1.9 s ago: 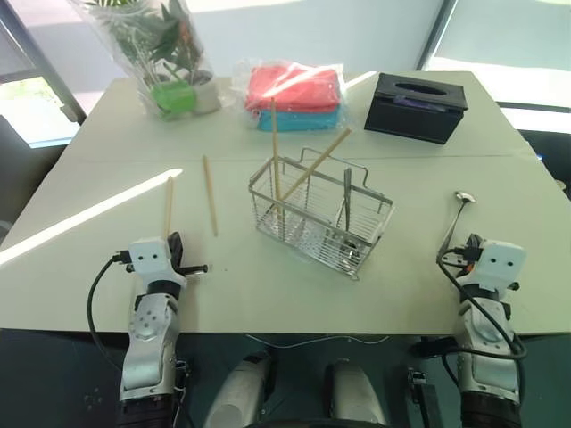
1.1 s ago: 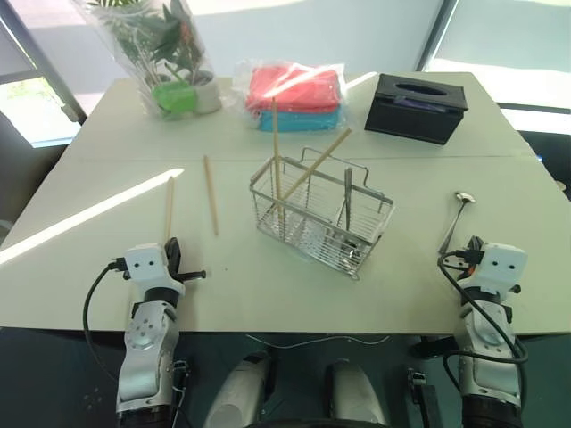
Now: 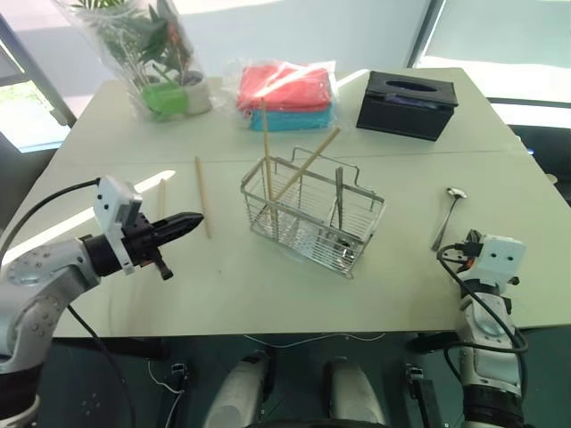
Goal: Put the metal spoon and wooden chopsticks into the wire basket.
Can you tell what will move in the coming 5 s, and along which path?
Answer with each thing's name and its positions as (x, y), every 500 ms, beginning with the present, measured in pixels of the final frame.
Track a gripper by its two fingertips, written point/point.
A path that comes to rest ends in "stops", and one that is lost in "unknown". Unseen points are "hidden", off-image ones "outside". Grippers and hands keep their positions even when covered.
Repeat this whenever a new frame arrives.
metal spoon: (449, 216) (444, 213) (444, 213) (444, 213) (444, 213) (444, 213) (444, 213) (430, 206) (501, 146) (486, 102) (460, 144)
left gripper: (203, 214)/(203, 218) (234, 220)/(234, 224) (238, 217)/(239, 220) (243, 213)/(243, 216) (244, 210)/(245, 213) (246, 208)/(247, 211) (244, 212)/(244, 216) (242, 211)/(243, 215) (246, 205)/(246, 209) (253, 203)/(254, 207) (259, 190)/(260, 193)
right gripper: (471, 231)/(476, 231) (473, 224)/(483, 224) (452, 217)/(473, 217) (430, 210)/(463, 211) (412, 219)/(452, 221) (405, 229)/(448, 232) (408, 227)/(448, 231) (428, 232)/(434, 233) (515, 168)/(520, 168) (542, 107)/(542, 111) (536, 113)/(538, 118)

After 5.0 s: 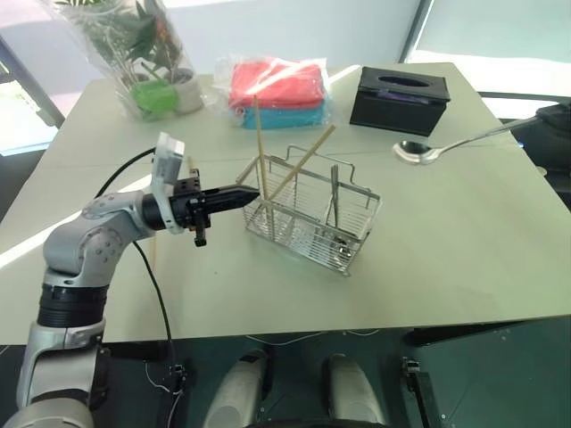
metal spoon: (460, 144) (401, 183) (394, 185) (388, 188) (384, 184) (378, 190) (358, 212) (353, 217) stops
left gripper: (259, 190)/(260, 193) (267, 187)/(268, 191) (265, 185)/(265, 188) (263, 182)/(263, 185) (261, 184)/(261, 188) (261, 183)/(261, 187) (261, 182)/(262, 186) (255, 191)/(256, 195) (244, 192)/(245, 196) (217, 192)/(219, 195) (196, 201)/(200, 203)
right gripper: (536, 113)/(538, 118) (467, 146)/(468, 152) (448, 152)/(450, 156) (429, 157)/(431, 161) (422, 150)/(425, 154) (414, 148)/(420, 160) (405, 129)/(413, 163) (433, 102)/(429, 148) (461, 123)/(455, 142) (476, 142)/(473, 146) (474, 129)/(475, 133)

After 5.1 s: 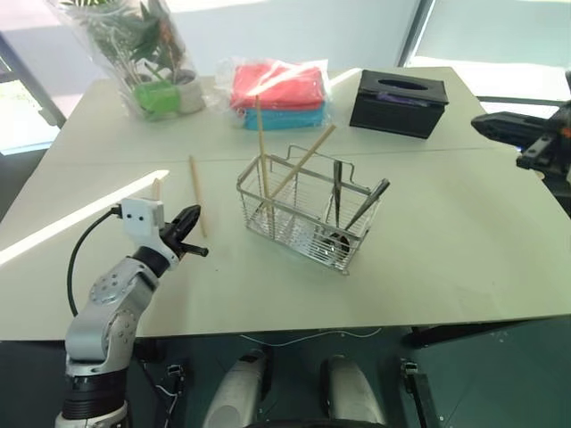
wooden chopstick: (198, 196) (203, 194) (204, 193) (203, 192) (206, 192) (207, 191) (207, 191) (201, 191) (194, 192) (196, 144) (206, 65)
left gripper: (197, 205)/(201, 208) (169, 191)/(194, 192) (167, 184)/(201, 184) (180, 190)/(211, 192) (187, 188)/(215, 190) (193, 186)/(219, 187) (196, 185)/(221, 186) (194, 189)/(209, 190) (192, 193)/(196, 193) (193, 150)/(198, 151) (204, 68)/(209, 71)
right gripper: (471, 120)/(472, 124) (430, 141)/(430, 144) (417, 136)/(417, 139) (418, 135)/(418, 138) (418, 140)/(418, 144) (418, 139)/(418, 143) (418, 134)/(418, 137) (416, 132)/(416, 136) (414, 131)/(414, 135) (416, 154)/(416, 158) (406, 162)/(406, 165)

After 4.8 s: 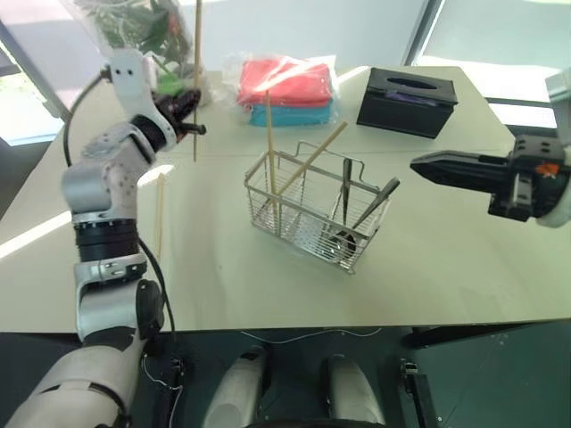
wooden chopstick: (197, 76) (220, 50) (250, 90) (279, 130) (291, 145) (281, 151) (277, 153) (276, 153) (275, 153) (278, 153) (282, 153)
wooden chopstick: (160, 218) (162, 217) (162, 217) (162, 217) (162, 217) (162, 217) (162, 217) (160, 217) (151, 218) (143, 186) (185, 81)
left gripper: (195, 90)/(200, 93) (218, 35)/(222, 37) (241, 70)/(251, 76) (265, 105)/(280, 115) (238, 127)/(269, 141) (165, 151)/(199, 154) (139, 195)/(174, 195) (144, 212)/(174, 212) (144, 219)/(158, 219) (141, 195)/(147, 195) (182, 79)/(188, 80)
right gripper: (410, 162)/(410, 166) (400, 160)/(400, 164) (397, 160)/(397, 164) (395, 160)/(395, 164) (392, 164)/(392, 168) (385, 172)/(385, 177) (369, 176)/(369, 181) (370, 176)/(370, 180) (376, 174)/(376, 178) (380, 172)/(380, 176) (391, 173)/(391, 178)

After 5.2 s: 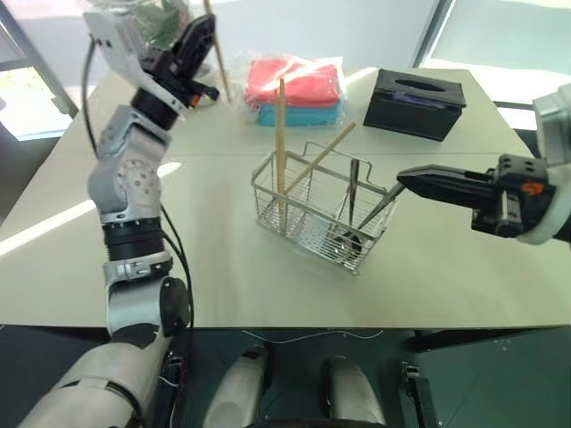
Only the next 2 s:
wooden chopstick: (213, 25) (276, 61) (285, 91) (285, 106) (307, 157)
left gripper: (210, 14)/(215, 16) (277, 64)/(281, 68) (285, 126)/(288, 129) (281, 139)/(284, 143) (262, 128)/(288, 146)

